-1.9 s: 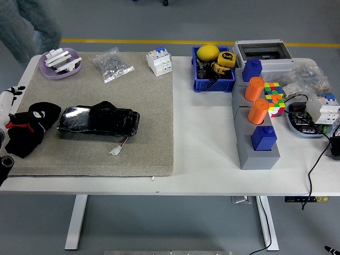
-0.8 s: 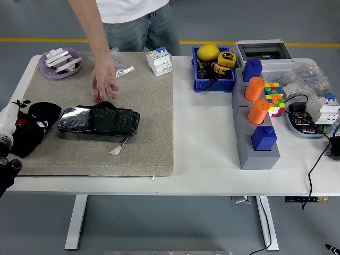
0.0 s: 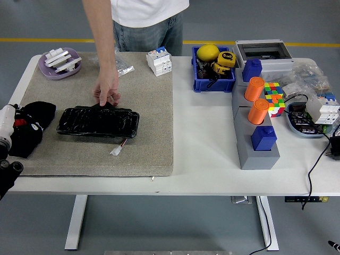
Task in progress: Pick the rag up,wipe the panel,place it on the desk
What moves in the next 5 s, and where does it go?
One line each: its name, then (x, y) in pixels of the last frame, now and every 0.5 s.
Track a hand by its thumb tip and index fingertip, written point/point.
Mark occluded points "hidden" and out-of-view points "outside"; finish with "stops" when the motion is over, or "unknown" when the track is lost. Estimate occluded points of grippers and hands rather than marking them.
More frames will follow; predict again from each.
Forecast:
black rag with red trim: (29, 128) (27, 127) (28, 124) (57, 114) (68, 117) (97, 124) (118, 133) (116, 133) (100, 126) (76, 120) (62, 116)
left robot hand: (39, 127)/(23, 110) (36, 127)/(21, 112) (37, 124)/(21, 108) (65, 114)/(52, 96) (74, 117)/(63, 99) (104, 125)/(94, 104) (125, 136)/(118, 113) (123, 136)/(116, 113) (106, 129)/(95, 108) (82, 122)/(69, 103) (68, 119)/(55, 100)

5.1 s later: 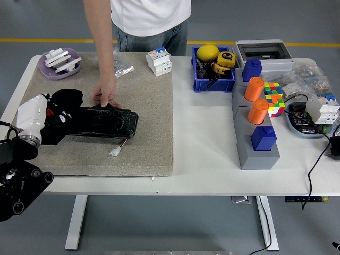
black rag with red trim: (60, 116) (78, 117) (106, 126) (126, 135) (110, 127) (81, 118) (64, 115) (79, 117) (107, 126) (121, 131) (107, 127)
left robot hand: (66, 118)/(53, 99) (84, 119)/(73, 99) (112, 128)/(104, 106) (132, 139)/(126, 115) (116, 130)/(109, 108) (87, 121)/(76, 101) (69, 117)/(56, 99) (85, 120)/(74, 100) (113, 129)/(105, 107) (126, 135)/(120, 111) (113, 130)/(105, 107)

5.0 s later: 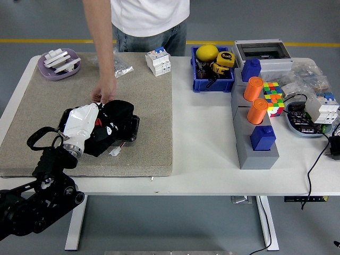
black rag with red trim: (107, 127) (79, 119) (57, 118) (40, 118) (32, 126) (32, 130) stops
left robot hand: (113, 130)/(105, 107) (84, 122)/(73, 101) (62, 121)/(50, 101) (46, 120)/(32, 101) (39, 127)/(25, 109) (41, 129)/(26, 112) (44, 127)/(28, 109) (45, 113)/(30, 97) (43, 84)/(29, 75) (22, 84)/(25, 69) (1, 80)/(8, 61)
human hand (as seen in image) on the left: (104, 106)/(101, 104) (103, 107)/(100, 104) (103, 108)/(100, 104) (105, 104)/(102, 103) (109, 73)/(107, 84) (115, 8)/(109, 14) outside outside outside outside outside

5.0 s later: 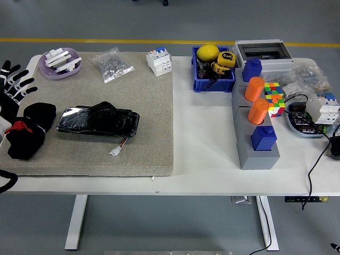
left robot hand: (1, 80)/(8, 61) (4, 81)/(12, 64) (1, 84)/(10, 66) (0, 83)/(10, 65) (0, 79)/(7, 60) (0, 76)/(6, 57) (0, 76)/(6, 56) (0, 75)/(7, 56) (2, 70)/(10, 60) (7, 60)/(15, 69) (28, 94)/(12, 83)
right robot hand: (339, 254)/(330, 244) (339, 254)/(330, 244) (338, 254)/(327, 241) (335, 254)/(324, 240) (333, 254)/(321, 249) outside outside outside outside outside outside

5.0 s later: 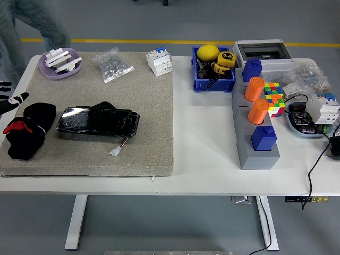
black rag with red trim: (30, 131) (30, 131) (30, 131) (30, 131) (30, 131) (29, 131) (25, 130) (26, 123) (40, 112) (56, 117) (79, 123)
left robot hand: (28, 94)/(12, 83) (30, 117)/(12, 92) (40, 122)/(23, 98) (40, 126)/(22, 104) (43, 128)/(25, 110) (39, 130)/(23, 113) (35, 129)/(19, 113) (34, 122)/(19, 105) (48, 112)/(33, 93) (64, 117)/(50, 98) (87, 124)/(75, 103)
human hand (as seen in image) on the left: outside (77, 1)/(72, 3) (97, 58)/(98, 64) (105, 101)/(101, 103) (104, 104)/(100, 103) (99, 106)/(100, 103) (97, 108)/(99, 104) stops

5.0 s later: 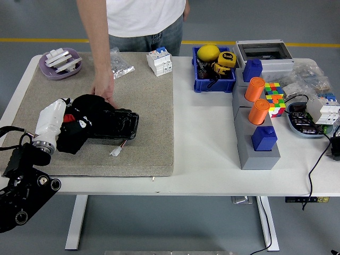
black rag with red trim: (79, 123) (104, 130) (123, 141) (114, 136) (92, 127) (70, 121) (52, 118) (70, 121) (101, 129) (118, 138) (117, 135)
left robot hand: (87, 124)/(75, 103) (112, 132)/(103, 109) (131, 144)/(125, 120) (121, 139)/(113, 116) (98, 129)/(88, 108) (76, 123)/(64, 103) (58, 120)/(44, 100) (77, 123)/(65, 103) (108, 131)/(100, 108) (125, 141)/(120, 117) (124, 138)/(118, 115)

